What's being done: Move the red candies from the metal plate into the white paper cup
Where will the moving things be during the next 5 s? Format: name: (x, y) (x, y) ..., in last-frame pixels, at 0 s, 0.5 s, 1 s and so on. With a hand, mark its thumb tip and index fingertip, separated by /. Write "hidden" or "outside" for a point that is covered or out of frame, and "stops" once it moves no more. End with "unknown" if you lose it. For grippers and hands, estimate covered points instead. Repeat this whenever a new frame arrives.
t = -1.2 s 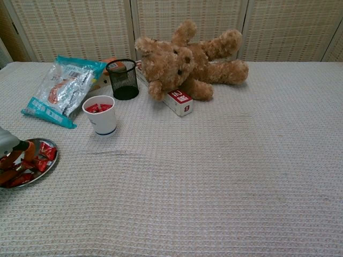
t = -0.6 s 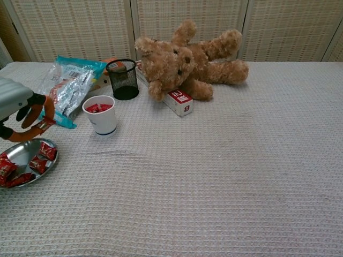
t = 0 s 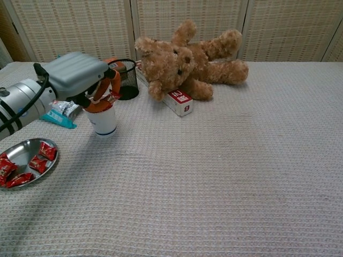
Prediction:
red wrapped candy: (111, 98) (108, 100) (105, 104) (105, 104) (105, 104) (105, 104) (105, 104) (105, 104) (105, 104) (105, 104) hidden
red wrapped candy: (3, 160) (3, 160) (3, 160) (3, 160) (3, 160) (3, 160) (2, 160) hidden hidden (21, 135) (84, 105)
robot hand with orange fingertips: (110, 103)/(116, 93) (105, 101)/(114, 90) (91, 103)/(108, 82) (29, 129)/(51, 97) outside outside outside outside outside (27, 142)/(31, 132) (91, 109)/(95, 102)

